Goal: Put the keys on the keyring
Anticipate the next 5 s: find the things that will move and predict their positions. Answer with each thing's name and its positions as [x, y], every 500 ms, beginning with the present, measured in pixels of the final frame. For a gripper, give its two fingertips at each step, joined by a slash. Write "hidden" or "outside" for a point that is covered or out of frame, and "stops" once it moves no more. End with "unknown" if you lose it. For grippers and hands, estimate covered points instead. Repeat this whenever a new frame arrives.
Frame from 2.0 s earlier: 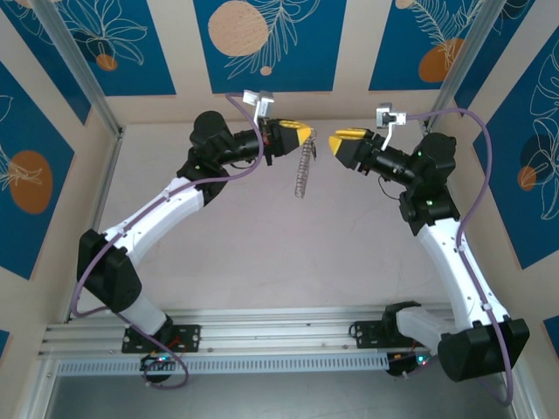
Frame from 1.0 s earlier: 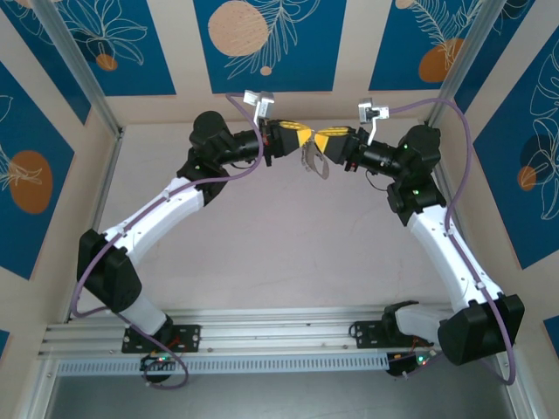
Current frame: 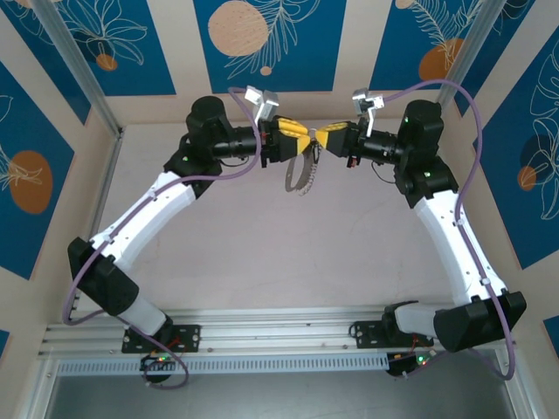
metal keyring holder plate: [301, 168] [304, 177] [300, 185] [298, 186] [301, 185] [299, 187] [302, 183] [305, 177] [304, 174] [296, 175] [293, 173]
key with black tag: [316, 153] [313, 164] [307, 173] [304, 176] [304, 176] [303, 176] [306, 172] [312, 165] [315, 160] stops
robot's left gripper: [306, 132]/[309, 139] [295, 138]/[295, 147] [298, 153]/[296, 161] [298, 155]/[296, 162] [299, 158]/[297, 164] [299, 160]/[298, 163] [303, 157]/[303, 157] [307, 147]/[307, 147] [312, 147]/[312, 147] stops
robot's right gripper: [317, 133]/[317, 133] [315, 147]/[315, 147] [308, 157]/[308, 157] [303, 161]/[303, 161] [302, 159]/[302, 159] [301, 160]/[301, 160] [312, 154]/[315, 148] [313, 170]/[322, 163] [311, 165]/[322, 157] [308, 158]/[312, 155] [302, 162]/[302, 162]

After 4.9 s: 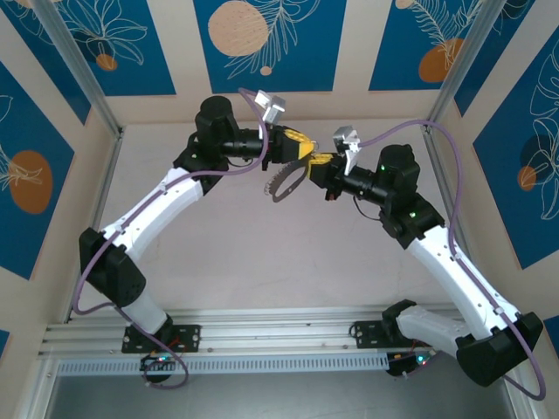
metal keyring holder plate: [289, 175] [310, 165] [321, 172] [309, 172] [311, 175] [303, 168] [300, 164] [304, 171] [308, 177] [312, 182] [311, 182]
robot's right gripper: [304, 162]/[305, 161] [297, 159]/[298, 158] [332, 162]/[343, 152] [330, 158]/[341, 151] [315, 167]/[325, 157] [306, 160]/[318, 150] [306, 156]/[311, 152] [307, 162]/[308, 162] [312, 167]/[313, 166] [317, 167]/[319, 164] [321, 162]/[321, 162]

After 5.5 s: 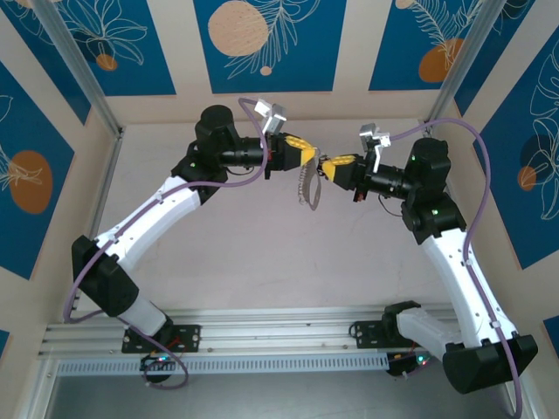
metal keyring holder plate: [310, 182] [310, 182] [310, 180] [309, 178] [312, 179] [311, 178] [306, 175] [305, 177] [297, 171] [288, 162] [290, 176]
key with black tag: [322, 166] [321, 160] [323, 157] [323, 161] [320, 165] [323, 157] [321, 152] [318, 154] [308, 153] [297, 151] [293, 189]
robot's left gripper: [313, 151]/[313, 151] [313, 152]/[313, 152] [313, 151]/[313, 151] [313, 150]/[313, 150] [313, 150]/[313, 150] [313, 150]/[313, 150] [312, 149]/[312, 149] [309, 141]/[311, 148] [276, 139]/[281, 144] [255, 141]/[261, 145] [254, 144]/[260, 147]
robot's right gripper: [325, 165]/[325, 165] [328, 158]/[328, 158] [324, 153]/[324, 153] [327, 159]/[327, 159] [322, 164]/[322, 164] [327, 154]/[327, 154] [322, 152]/[322, 152] [319, 152]/[319, 152] [314, 162]/[314, 162] [297, 148]/[297, 148] [295, 189]/[295, 189]

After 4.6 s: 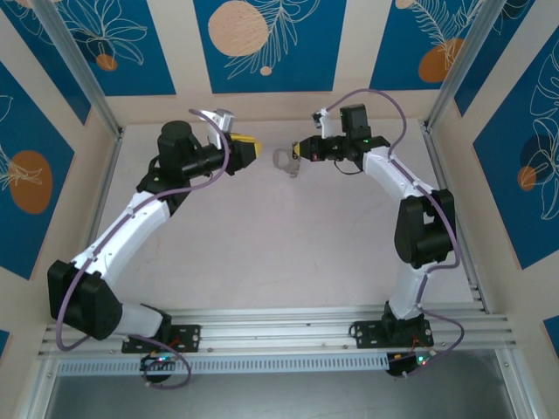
metal keyring holder plate: [286, 161] [291, 180] [282, 208] [288, 213] [298, 202] [276, 193] [259, 186] stops
key with black tag: [295, 151] [292, 199] [281, 227] [286, 225] [294, 208] [277, 204] [262, 203] [256, 215] stops
robot's left gripper: [253, 141]/[260, 144] [254, 144]/[260, 147] [255, 147]/[261, 150] [253, 155]/[259, 159] [247, 163]/[254, 167] [252, 165]/[259, 168] [249, 161]/[256, 165] [235, 157]/[248, 161] [172, 172]/[207, 176] [163, 214]/[194, 215] [163, 204]/[193, 204]
robot's right gripper: [296, 150]/[296, 150] [293, 197]/[293, 197] [281, 227]/[284, 228] [289, 214]/[306, 212] [296, 197]/[314, 201] [273, 165]/[289, 169] [250, 179]/[266, 181] [269, 198]/[287, 201] [338, 166]/[363, 173] [357, 174]/[385, 179] [364, 194]/[392, 198]

